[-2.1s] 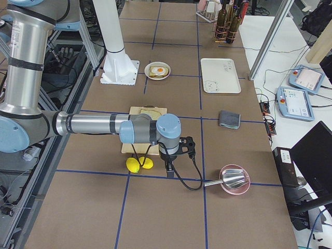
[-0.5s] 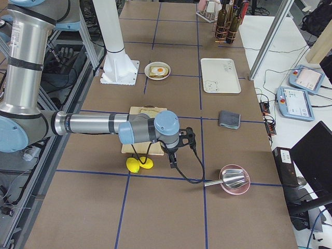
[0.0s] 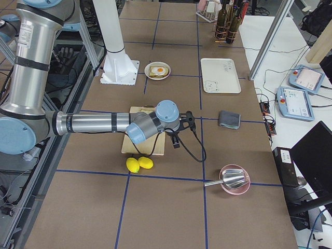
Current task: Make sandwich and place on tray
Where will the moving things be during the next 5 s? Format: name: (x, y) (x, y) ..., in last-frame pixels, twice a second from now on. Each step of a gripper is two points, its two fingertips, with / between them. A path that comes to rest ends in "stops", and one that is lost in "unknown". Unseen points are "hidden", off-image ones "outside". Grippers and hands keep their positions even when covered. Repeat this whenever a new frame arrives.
plain bread slice: (152, 117) (152, 117) (152, 117) (152, 117) (152, 117) (152, 117) (152, 117) (152, 117) (153, 114) (154, 111) (156, 106)
robot's right gripper: (172, 128)/(176, 144) (166, 119)/(169, 134) (158, 111)/(158, 125) (153, 109)/(152, 122) (147, 115)/(146, 125) (143, 117)/(142, 127) (142, 118)/(142, 126) (142, 119)/(142, 126) (142, 122)/(142, 124) (143, 120)/(143, 121) (146, 110)/(146, 111)

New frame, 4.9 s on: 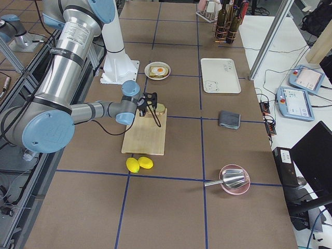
plain bread slice: (155, 108) (160, 91) (165, 74) (161, 66) (159, 67) stops
robot's right gripper: (145, 112)/(145, 113) (152, 95)/(152, 96) (157, 78)/(157, 78) (154, 67)/(154, 68) (152, 69)/(152, 70) (152, 71)/(152, 72) (152, 67)/(153, 75) (165, 72)/(167, 83) (179, 89)/(184, 100) (183, 116)/(190, 128) (173, 143)/(178, 159)

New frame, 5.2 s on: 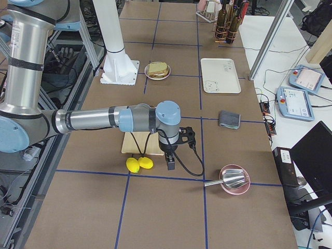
robot's left gripper: outside outside outside (190, 3)/(186, 5) (183, 19)/(181, 20) (177, 31)/(176, 33) (172, 43)/(172, 46) (167, 53)/(167, 57) (161, 59)/(161, 62) (158, 62)/(157, 64) (157, 63)/(157, 64)

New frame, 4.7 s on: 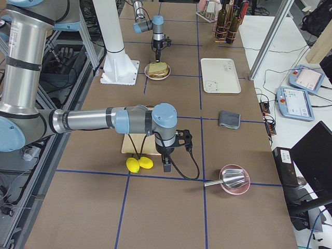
plain bread slice: (158, 68) (158, 68) (157, 68) (157, 68) (166, 66) (186, 63) (205, 61) (211, 63) (215, 66) (218, 68) (218, 69)
round white plate: (157, 71) (157, 71) (157, 72) (157, 71) (166, 69) (186, 66) (205, 63) (211, 65) (216, 68) (219, 70) (219, 72)
bread slice with fried egg: (158, 72) (158, 72) (157, 72) (157, 71) (166, 70) (186, 67) (206, 64) (211, 67) (216, 69) (219, 71) (219, 72)
robot's left gripper: (158, 62)/(157, 64) (157, 64)/(157, 64) (157, 64)/(157, 64) (158, 63)/(158, 63) (166, 56)/(166, 56) (181, 53)/(181, 53) (200, 55)/(200, 55) (211, 57)/(211, 58) (214, 60)/(214, 60) (216, 61)/(216, 61) (217, 59)/(219, 61)

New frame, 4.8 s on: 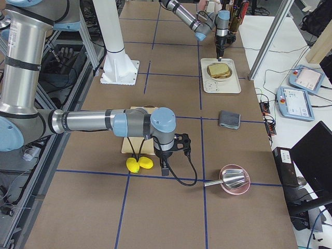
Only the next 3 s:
robot's left gripper: (217, 60)/(218, 62) (218, 57)/(220, 60) (213, 49)/(215, 51) (205, 32)/(204, 34) (201, 11)/(198, 15) (192, 1)/(188, 6) outside/(176, 1)

